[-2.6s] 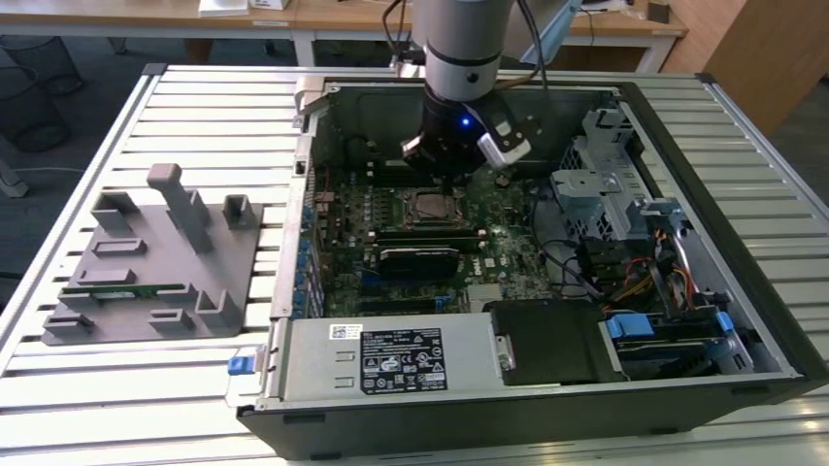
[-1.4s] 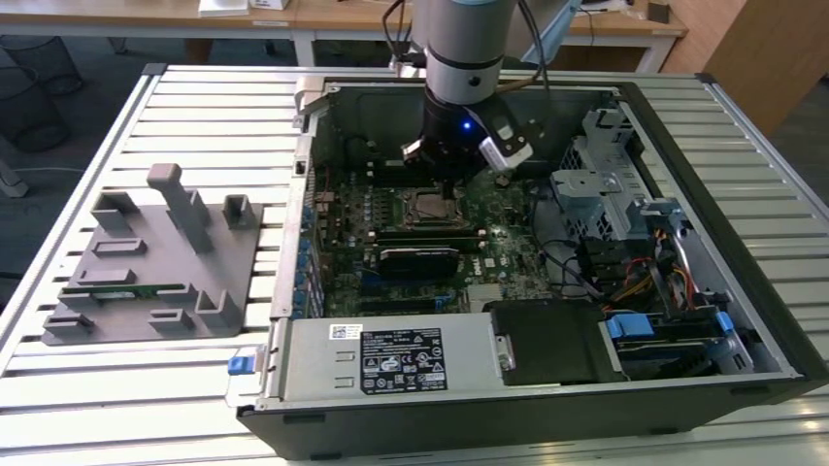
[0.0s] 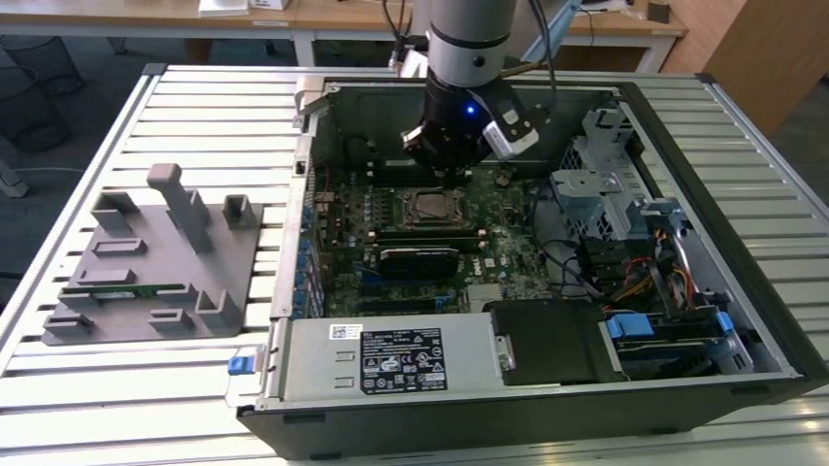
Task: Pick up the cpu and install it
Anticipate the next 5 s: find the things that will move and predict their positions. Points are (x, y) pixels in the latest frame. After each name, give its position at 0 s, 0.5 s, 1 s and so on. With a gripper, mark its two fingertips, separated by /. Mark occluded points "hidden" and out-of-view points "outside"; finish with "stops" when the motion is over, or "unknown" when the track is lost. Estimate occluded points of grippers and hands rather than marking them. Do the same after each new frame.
metal CPU socket lever: (452, 207) (451, 208) (449, 209) (448, 210) (447, 211) (441, 213) (437, 216) (436, 218) stops
gripper: (446, 192)/(445, 192) (447, 199)/(446, 199) (443, 205)/(443, 205) (438, 209)/(438, 209) (438, 216)/(437, 216) (428, 219)/(427, 219) (421, 224)/(421, 224) (421, 228)/(420, 228) (418, 233)/(417, 233) (413, 235)/(413, 235) (412, 236)/(411, 236)

